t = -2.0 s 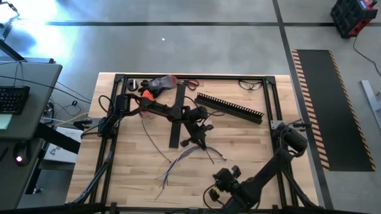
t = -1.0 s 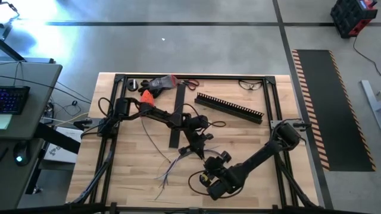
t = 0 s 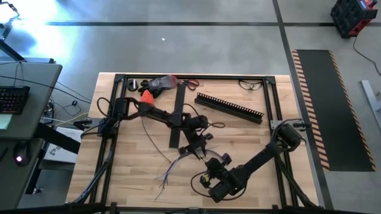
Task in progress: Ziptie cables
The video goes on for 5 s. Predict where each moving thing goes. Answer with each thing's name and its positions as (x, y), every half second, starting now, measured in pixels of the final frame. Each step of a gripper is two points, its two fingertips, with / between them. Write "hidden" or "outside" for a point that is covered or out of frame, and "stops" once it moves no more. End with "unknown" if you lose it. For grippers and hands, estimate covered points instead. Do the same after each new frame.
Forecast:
robot's left gripper: (205, 157)/(200, 159) (205, 157)/(201, 160) (206, 156)/(204, 158) (205, 158)/(203, 159) (206, 157)/(205, 157) (205, 153)/(205, 154) (205, 152)/(204, 152) (204, 153)/(204, 153) (204, 154)/(204, 154) (204, 155)/(204, 155) (204, 151)/(204, 151)
robot's right gripper: (205, 163)/(205, 163) (206, 161)/(206, 161) (206, 160)/(206, 160) (206, 161)/(206, 161) (206, 161)/(206, 161) (208, 166)/(208, 166) (211, 180)/(212, 180) (192, 169)/(197, 163) (205, 159)/(210, 154) (205, 156)/(208, 152) (206, 162)/(206, 162)

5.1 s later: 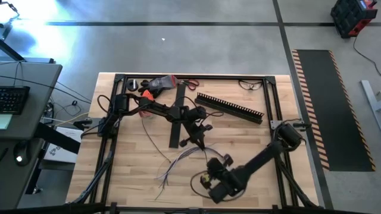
robot's right gripper: (207, 166)/(207, 166) (203, 179)/(203, 179) (204, 161)/(209, 156) (201, 159)/(206, 154) (201, 156)/(203, 154) (203, 159)/(203, 159) (207, 170)/(207, 170) (225, 171)/(227, 169) (202, 163)/(208, 158) (202, 156)/(206, 152) (204, 156)/(204, 156)

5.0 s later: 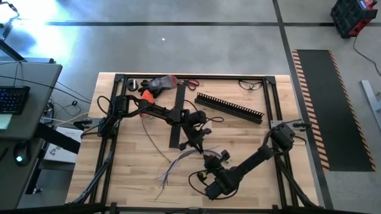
black zip tie: (204, 159) (207, 161) (212, 164) (214, 166) (213, 167) (212, 168) (212, 169) (213, 170) (215, 170) stops
robot's left gripper: (202, 153)/(202, 153) (202, 153)/(201, 153) (201, 152)/(201, 152) (202, 152)/(201, 152) (202, 154)/(202, 154) (202, 154)/(202, 154) (202, 154)/(202, 154) (202, 154)/(202, 154) (202, 152)/(202, 152) (204, 149)/(202, 151) (195, 144)/(190, 149)
robot's right gripper: (204, 156)/(204, 156) (211, 168)/(211, 168) (224, 183)/(224, 183) (248, 189)/(248, 189) (204, 176)/(208, 171) (203, 159)/(208, 154) (202, 156)/(205, 153) (204, 156)/(204, 156) (210, 170)/(210, 170) (221, 173)/(221, 173) (219, 174)/(225, 168)

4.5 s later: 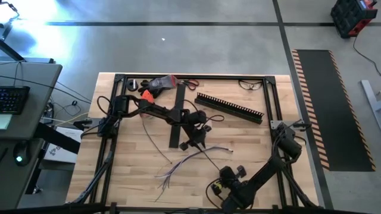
black zip tie: (154, 144) (154, 144) (154, 144) (155, 144) (155, 144) (156, 143) (157, 146) (162, 162) (165, 164) (166, 168) (176, 177)
robot's left gripper: (204, 149)/(202, 151) (195, 144)/(190, 149) (170, 155)/(167, 162) (165, 153)/(163, 159) (166, 155)/(165, 158) (168, 149)/(168, 149) (170, 153)/(170, 153) (164, 167)/(164, 167) (166, 170)/(166, 170) (165, 171)/(165, 171) (165, 166)/(165, 170)
robot's right gripper: (221, 173)/(221, 173) (219, 174)/(225, 168) (200, 177)/(206, 168) (193, 170)/(200, 162) (188, 164)/(194, 156) (185, 176)/(189, 165) (180, 176)/(184, 166) (166, 178)/(169, 167) (160, 176)/(161, 170) (161, 173)/(161, 173) (171, 183)/(171, 183)

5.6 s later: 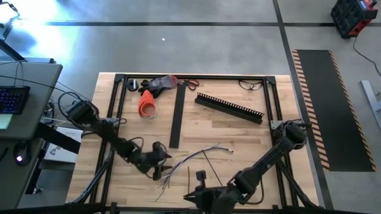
black zip tie: (189, 187) (191, 188) (193, 189) (195, 190) (197, 192) (199, 192) (201, 191) (203, 190) (203, 189) (202, 190) (196, 197)
robot's left gripper: (172, 158)/(172, 167) (174, 161)/(174, 170) (176, 162)/(178, 171) (175, 164)/(176, 172) (165, 142)/(166, 148) (162, 152)/(162, 152) (169, 163)/(169, 164) (172, 162)/(174, 170) (175, 156)/(177, 162) (177, 162)/(179, 170) (176, 163)/(177, 167)
robot's right gripper: (184, 197)/(184, 197) (183, 193)/(183, 193) (188, 203)/(188, 203) (196, 210)/(196, 210) (198, 211)/(198, 211) (197, 211)/(197, 211) (196, 209)/(196, 209) (202, 207)/(202, 207) (201, 206)/(201, 206) (199, 207)/(199, 207) outside

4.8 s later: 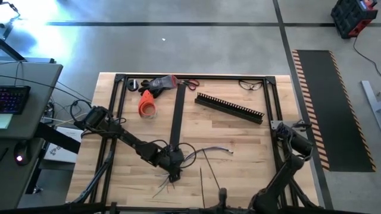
black zip tie: (214, 174) (214, 174) (213, 177) (214, 177) (214, 178) (214, 180) (214, 180) (210, 180) (207, 180) stops
black zip tie: (202, 191) (188, 207) (181, 195) (180, 192) (180, 186) (178, 181) (175, 168) (170, 153) (169, 151) stops
robot's left gripper: (176, 163)/(178, 170) (177, 165)/(177, 165) (178, 165)/(178, 165) (180, 165)/(180, 165) (180, 166)/(180, 166) (179, 168)/(179, 168) (175, 164)/(175, 169) (168, 156)/(169, 164) (162, 164)/(164, 172) (165, 167)/(169, 174) (168, 165)/(171, 171)
robot's right gripper: (203, 212)/(203, 212) outside outside outside (178, 202)/(178, 202) (173, 197)/(173, 197) (172, 186)/(172, 186) (173, 166)/(173, 166) (167, 166)/(167, 166) stops

